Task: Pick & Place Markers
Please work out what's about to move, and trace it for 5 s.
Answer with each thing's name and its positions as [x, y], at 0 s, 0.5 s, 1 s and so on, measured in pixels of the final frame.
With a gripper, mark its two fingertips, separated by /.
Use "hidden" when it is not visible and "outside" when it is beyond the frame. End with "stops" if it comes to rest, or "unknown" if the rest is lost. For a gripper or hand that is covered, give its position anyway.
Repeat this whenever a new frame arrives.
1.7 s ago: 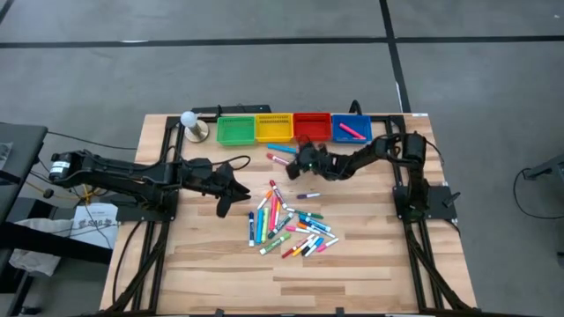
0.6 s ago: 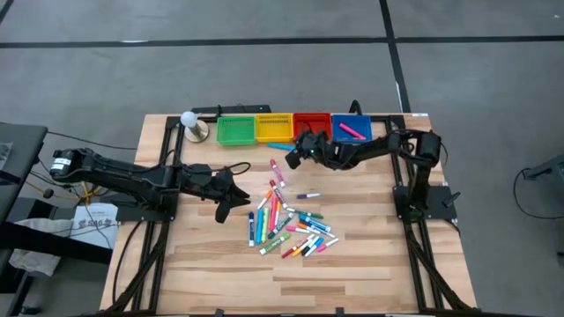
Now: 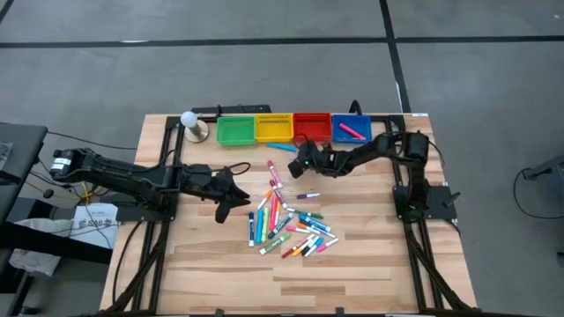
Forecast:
blue highlighter: [282, 147] [273, 151] [265, 156] [260, 162] [256, 166] [260, 161] [261, 159] [260, 161] [259, 162] [257, 164] [264, 160]
blue highlighter: [259, 226] [259, 226] [255, 228] [245, 232] [240, 235] stops
light green highlighter: [265, 225] [265, 225] [260, 226] [250, 230] [245, 232] stops
pink highlighter: [273, 213] [273, 213] [268, 219] [256, 230] [251, 233] stops
dark blue dry-erase marker: [251, 229] [251, 229] [246, 232] [232, 241] [216, 251] [205, 259] [196, 266] [191, 269] [188, 272] [184, 274] [189, 271]
pink dry-erase marker: [275, 174] [276, 174] [274, 189] [269, 211] stops
magenta dry-erase marker: [279, 194] [279, 194] [274, 202] [266, 215] stops
white marker with orange cap: [264, 200] [264, 200] [253, 209] [236, 223] stops
white marker with yellow cap: [278, 213] [278, 213] [274, 216] [269, 221] stops
robot's right gripper: [303, 154]/[303, 154] [295, 152]/[295, 152] [276, 193]/[276, 193] [270, 163]/[270, 163] [260, 164]/[260, 164] [262, 173]/[263, 169] [272, 178]/[275, 169] [267, 173]/[270, 166] [264, 171]/[266, 165] [266, 171]/[267, 169] [273, 167]/[275, 164]

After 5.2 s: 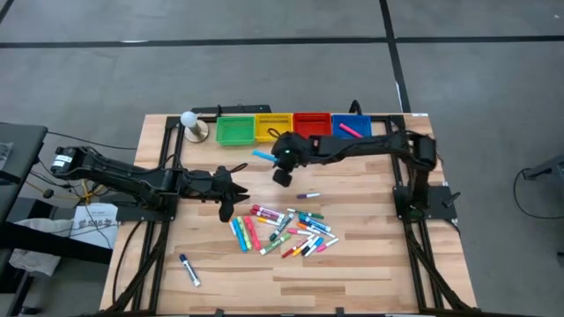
blue highlighter: [266, 157] [314, 125] [326, 128] [337, 131] [349, 135] [350, 136] hidden hidden hidden hidden hidden
robot's left gripper: [248, 191]/[250, 196] [249, 191]/[250, 196] [250, 190]/[251, 195] [250, 190]/[251, 194] [250, 190]/[252, 194] [251, 185]/[252, 189] [242, 207]/[241, 213] [236, 229]/[233, 234] [242, 235]/[239, 239] stops
robot's right gripper: [276, 162]/[278, 158] [326, 132]/[328, 129] [357, 127]/[359, 124] [357, 132]/[359, 129] [359, 136]/[365, 128] [341, 129]/[345, 124] [326, 156]/[328, 151] [322, 170]/[323, 164] [326, 171]/[327, 165] stops

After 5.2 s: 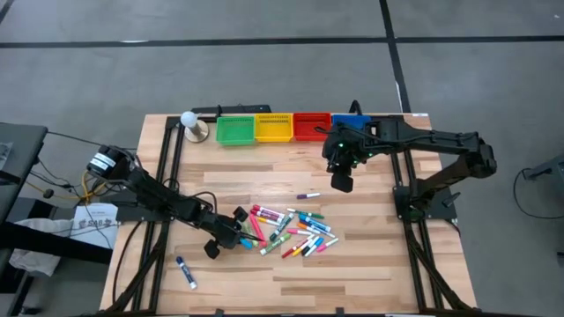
blue highlighter: [239, 236] [240, 235] [242, 222] [238, 174] [252, 164] [262, 168] [263, 167] [263, 166] [263, 169] [271, 162] [311, 131]
robot's left gripper: [244, 238]/[241, 242] [245, 240]/[243, 243] [255, 221]/[254, 225] [239, 158]/[241, 163] [258, 160]/[259, 165] [264, 162]/[265, 167] [265, 162]/[265, 168] [265, 161]/[265, 166] [261, 153]/[261, 166] [241, 156]/[242, 171] [222, 183]/[220, 195]
robot's right gripper: [328, 172]/[329, 166] [328, 172]/[329, 166] [325, 171]/[326, 165] [296, 157]/[297, 151] [268, 170]/[268, 163] [262, 186]/[261, 171] [260, 181]/[258, 168] [259, 175]/[259, 172] [260, 180]/[260, 177] [267, 171]/[267, 169] [320, 138]/[321, 136]

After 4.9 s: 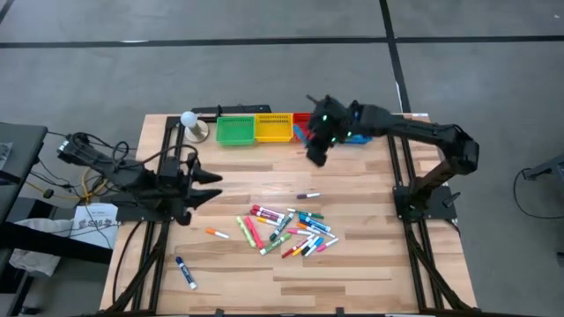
blue highlighter: [302, 137] [345, 108] [349, 119] [350, 124] [350, 128] [350, 131] stops
light green highlighter: [246, 232] [246, 232] [246, 232] [246, 232] [246, 232] [246, 232] [245, 232] [245, 232] [244, 232] [246, 223] [248, 215]
robot's left gripper: [224, 179]/[222, 190] [228, 199]/[226, 209] [232, 202]/[231, 209] [232, 201]/[231, 208] [232, 201]/[231, 209] [236, 203]/[235, 210] [239, 214]/[235, 219] [241, 230]/[237, 235] [245, 229]/[241, 233] [247, 227]/[244, 231] [252, 224]/[249, 227]
robot's right gripper: [308, 146]/[309, 144] [350, 123]/[352, 121] [357, 123]/[361, 119] [356, 125]/[362, 120] [330, 130]/[334, 126] [320, 166]/[325, 161] [309, 219]/[315, 214] [304, 242]/[309, 238] [304, 242]/[310, 238] [302, 243]/[308, 239] [293, 239]/[298, 234]

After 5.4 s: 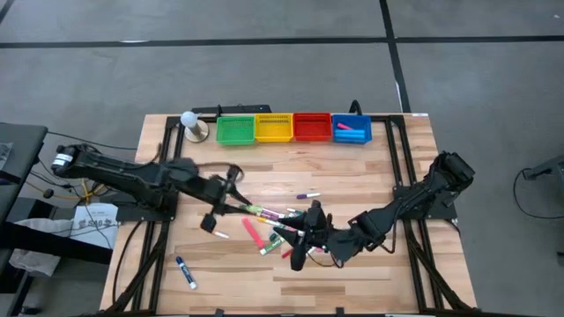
light green highlighter: [249, 209] [260, 207] [263, 206] [263, 202] [261, 197] [260, 188] [271, 163] [292, 135] hidden [354, 124] [348, 132]
robot's left gripper: [253, 206]/[251, 211] [261, 206]/[259, 211] [265, 207]/[263, 212] [267, 201]/[263, 210] [260, 186]/[257, 200] [249, 179]/[245, 193] [244, 150]/[247, 162] [237, 131]/[242, 142] [232, 123]/[240, 132] stops
robot's right gripper: [273, 226]/[276, 219] [259, 209]/[262, 202] [257, 204]/[261, 194] [257, 203]/[258, 199] [256, 194]/[257, 190] [255, 183]/[256, 180] [260, 165]/[262, 162] [297, 125]/[300, 122] [340, 113]/[343, 111] [349, 121]/[352, 118] [349, 123]/[356, 115]

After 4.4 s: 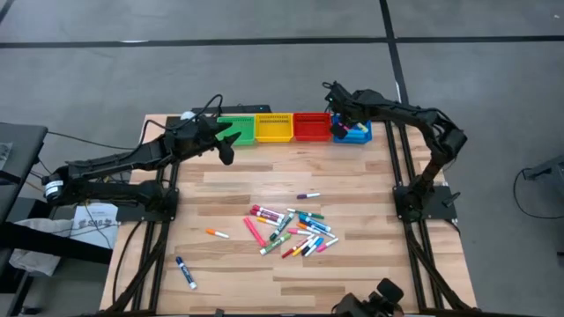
light green highlighter: [355, 122] [349, 130] [348, 132] hidden [348, 131] stops
robot's left gripper: [233, 124]/[240, 132] [233, 124]/[240, 132] [241, 135]/[246, 144] [242, 166]/[244, 177] [242, 198]/[242, 210] [252, 216]/[250, 229] [260, 223]/[256, 235] [259, 227]/[254, 238] [259, 228]/[255, 238] [257, 234]/[255, 238] [257, 234]/[256, 238]
robot's right gripper: [349, 119]/[351, 117] [349, 122]/[355, 115] [342, 112]/[351, 106] [313, 148]/[320, 140] [308, 204]/[314, 194] [315, 237]/[318, 225] stops

